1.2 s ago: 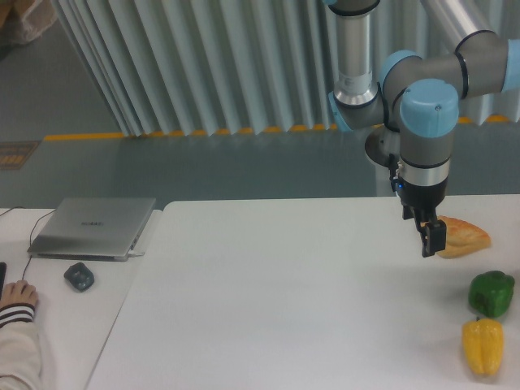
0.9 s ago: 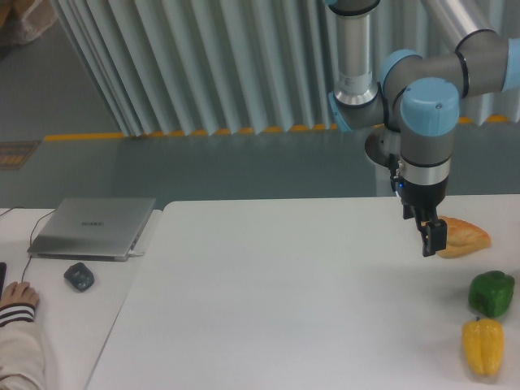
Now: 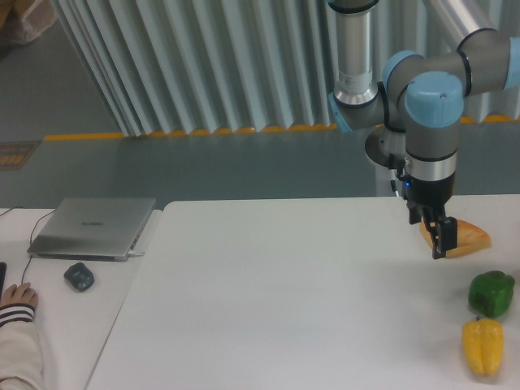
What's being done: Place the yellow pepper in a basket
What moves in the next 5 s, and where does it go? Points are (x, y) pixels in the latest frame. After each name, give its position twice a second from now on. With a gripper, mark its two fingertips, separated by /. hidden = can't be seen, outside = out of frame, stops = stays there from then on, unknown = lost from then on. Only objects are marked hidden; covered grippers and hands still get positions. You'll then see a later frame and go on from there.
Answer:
gripper: (437, 252)/(416, 219) (469, 259)/(438, 232) (491, 255)/(444, 237) (500, 274)/(447, 268) (510, 314)/(456, 304) outside/(471, 321) outside/(470, 327) outside/(468, 320) outside/(466, 322) outside/(467, 329) (518, 345)/(469, 333)

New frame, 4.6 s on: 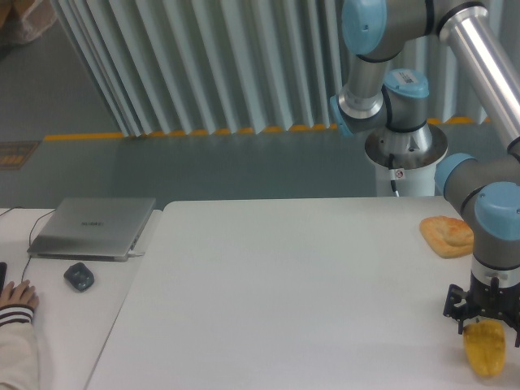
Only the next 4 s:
yellow bell pepper: (484, 348) (485, 343) (487, 339) (496, 297) (518, 276) hidden hidden hidden hidden
gripper: outside/(467, 329) (515, 345)/(472, 335) (495, 336)/(486, 334) (504, 292)/(495, 287) outside outside outside outside outside

